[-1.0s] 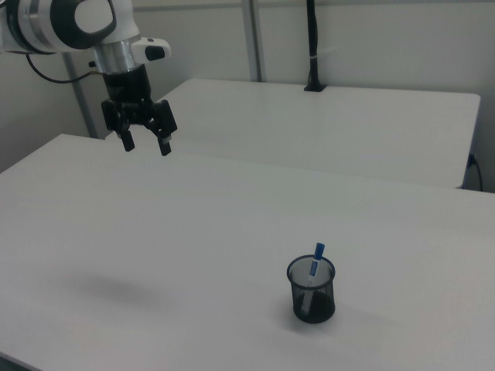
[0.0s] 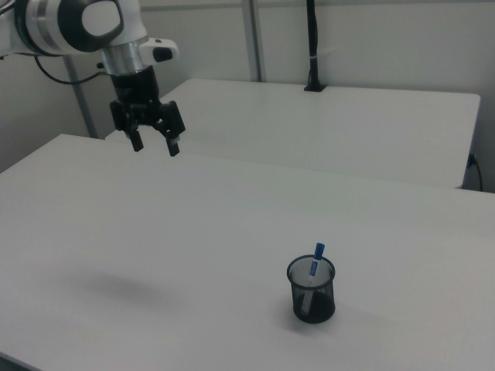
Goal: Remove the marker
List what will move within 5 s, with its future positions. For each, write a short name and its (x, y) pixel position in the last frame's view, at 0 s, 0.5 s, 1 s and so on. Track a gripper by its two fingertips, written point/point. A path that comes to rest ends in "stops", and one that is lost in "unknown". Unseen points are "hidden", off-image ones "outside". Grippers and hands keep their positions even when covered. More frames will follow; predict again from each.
gripper: (175, 154)/(142, 150) (223, 169)/(187, 164) (294, 204)/(258, 197) (326, 243)/(297, 235) (334, 252)/(307, 246) (333, 257)/(318, 253) (339, 259)/(314, 253) (328, 259)/(314, 256) (329, 262)/(311, 257) (328, 262)/(316, 259) (329, 261)/(318, 258)

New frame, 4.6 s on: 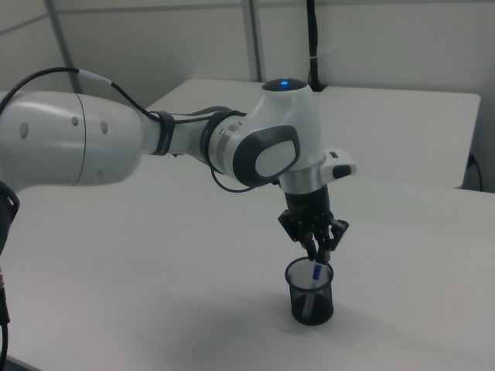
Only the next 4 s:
blue and white marker: (314, 282) (315, 268) (316, 254) (301, 234) (261, 217) (246, 242) (231, 268) (220, 288) (220, 288)
gripper: (328, 262)/(316, 259) (328, 260)/(319, 258) (328, 258)/(321, 257) (317, 194)/(309, 193) (262, 189)/(255, 188) (236, 241)/(229, 240) (242, 257)/(227, 254) (214, 193)/(182, 191) (155, 154)/(127, 147)

